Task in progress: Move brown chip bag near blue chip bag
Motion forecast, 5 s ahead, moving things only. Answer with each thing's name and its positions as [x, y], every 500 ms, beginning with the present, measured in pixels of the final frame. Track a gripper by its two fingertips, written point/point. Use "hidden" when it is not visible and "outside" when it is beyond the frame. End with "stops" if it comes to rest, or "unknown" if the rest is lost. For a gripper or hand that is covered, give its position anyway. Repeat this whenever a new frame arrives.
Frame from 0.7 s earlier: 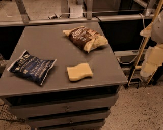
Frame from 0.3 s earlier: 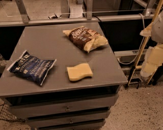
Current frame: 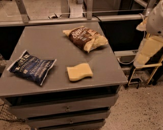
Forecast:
brown chip bag: [86, 39] [86, 39] [86, 39] [86, 39] [86, 39] [86, 39] [84, 38] [75, 39] [71, 39] [68, 39] [54, 41]
robot gripper: [137, 66]/[137, 28] [120, 53]/[125, 24] [107, 46]/[116, 24] [99, 43]/[108, 26] [90, 43]/[99, 27] [84, 44]/[91, 30] [81, 42]/[85, 33] [75, 41]/[79, 33] [73, 40]/[76, 33] [70, 39]/[73, 33] [58, 41]/[61, 33]

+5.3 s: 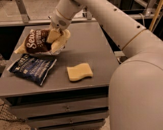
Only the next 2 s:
brown chip bag: [44, 42] [36, 48] [35, 48] [36, 48] [36, 49]
blue chip bag: [32, 68] [30, 70] [30, 70] stops
robot gripper: [48, 42]/[52, 34] [41, 47]/[44, 38] [41, 47]/[44, 39] [42, 50]/[44, 37] [46, 56]/[43, 30]

